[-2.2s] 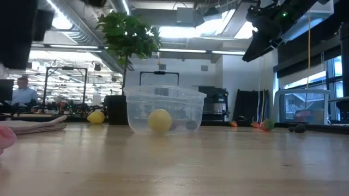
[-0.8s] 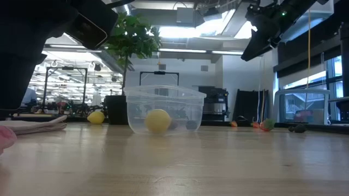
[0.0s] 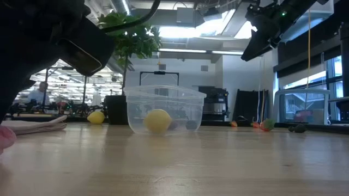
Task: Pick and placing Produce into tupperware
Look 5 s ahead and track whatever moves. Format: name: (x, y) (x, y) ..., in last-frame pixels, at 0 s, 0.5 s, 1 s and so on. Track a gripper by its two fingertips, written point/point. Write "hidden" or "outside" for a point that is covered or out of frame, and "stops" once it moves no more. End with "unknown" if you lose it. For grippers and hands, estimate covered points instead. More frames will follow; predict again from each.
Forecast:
pink toy berry: (2, 139) (7, 139) (123, 69) (158, 81) (170, 104) (181, 124) stops
robot's left gripper: outside outside (125, 77)/(132, 72) (157, 88)/(164, 86) (166, 98)/(173, 96) (165, 98)/(176, 95) (131, 52)/(139, 50) (112, 17)/(120, 15) (110, 20)/(120, 18) (103, 18)/(115, 15) (94, 46)/(105, 37)
robot's right gripper: (242, 60)/(245, 61) (242, 59)/(245, 61) (242, 59)/(245, 61) (240, 58)/(243, 59) (239, 58)/(243, 60) (240, 58)/(243, 60) (240, 59)/(244, 60) (236, 55)/(240, 57) (234, 53)/(238, 55) (234, 53)/(239, 56) (232, 58)/(236, 60)

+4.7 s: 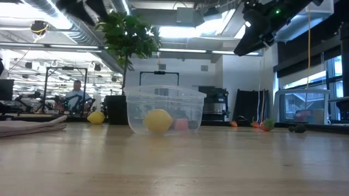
robot's left gripper: (95, 26)/(108, 22) (94, 60)/(104, 49) (92, 83)/(104, 74) (84, 96)/(97, 88) (86, 102)/(100, 95) (89, 109)/(103, 103) (88, 113)/(102, 108) (87, 114)/(101, 109) (89, 113)/(103, 108) (93, 111)/(106, 107) (100, 105)/(112, 101)
robot's right gripper: (234, 54)/(238, 56) (228, 63)/(233, 64) (223, 63)/(228, 65) (223, 63)/(228, 65) (221, 62)/(226, 63) stops

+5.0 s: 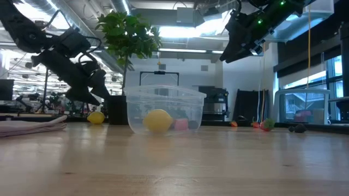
yellow lemon: (96, 118) (99, 118) (98, 118) (100, 118) (99, 118) (99, 118) (99, 118) (98, 118) (98, 118) (98, 117) (103, 113)
robot's left gripper: (100, 105)/(112, 101) (98, 111)/(109, 110) (97, 112)/(107, 113) (91, 108)/(102, 112) (92, 114)/(103, 116) (91, 118)/(103, 122) (91, 117)/(103, 122) (93, 116)/(107, 119) (93, 116)/(107, 120) (94, 117)/(106, 120) (95, 118)/(104, 120)

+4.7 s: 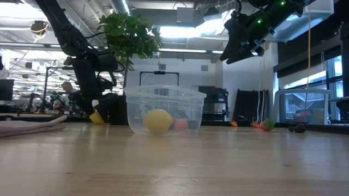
pink toy berry: (181, 124) (181, 124) (181, 124) (181, 124) (181, 124) (181, 124) (182, 124) (184, 124) (187, 124) stops
yellow lemon: (98, 117) (106, 110) (113, 103) (126, 92) (148, 75) (165, 72) (175, 89) (175, 100) (175, 111) (175, 120) (175, 120)
robot's left gripper: (94, 117)/(105, 120) (96, 119)/(104, 120) (110, 119)/(118, 115) (134, 85)/(139, 70) (156, 71)/(160, 58) (164, 78)/(172, 70) (169, 98)/(179, 92) (165, 106)/(177, 101) (171, 78)/(181, 71) (149, 40)/(154, 30) (138, 57)/(140, 46)
robot's right gripper: (220, 60)/(226, 63) (221, 61)/(227, 64) (221, 61)/(227, 64) (221, 62)/(227, 65) (221, 62)/(226, 65) (221, 62)/(226, 65) (222, 63)/(227, 66) (223, 63)/(228, 66) (228, 65)/(233, 68) (260, 68)/(269, 70) (260, 94)/(270, 93)

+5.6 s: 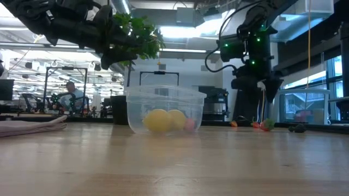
red strawberry with green top: (267, 125) (267, 125) (265, 125) (263, 125) (243, 108) (202, 69) (191, 82) (185, 95) hidden hidden hidden
robot's right gripper: (256, 109)/(270, 104) (257, 117)/(273, 112) (253, 130)/(271, 128) (258, 131)/(268, 130) (245, 124)/(251, 125) (194, 67)/(199, 71) (179, 92)/(184, 96) (177, 92)/(183, 97) (215, 75)/(221, 81) (276, 100)/(287, 102) (288, 117)/(301, 117)

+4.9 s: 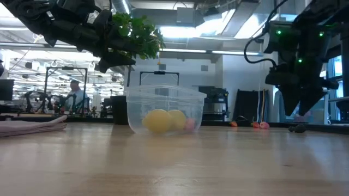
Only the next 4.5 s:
dark blackberry: (300, 128) (300, 128) (298, 128) (288, 123) (243, 85) (187, 65) (164, 85) (150, 107) (140, 125) (140, 125)
robot's right gripper: (288, 116)/(301, 116) (288, 125)/(301, 125) (288, 131)/(301, 131) (292, 134)/(299, 134) (228, 83)/(232, 88) (179, 53)/(182, 58) (167, 92)/(169, 96) (166, 92)/(169, 96) (177, 76)/(180, 82) (219, 55)/(224, 59)

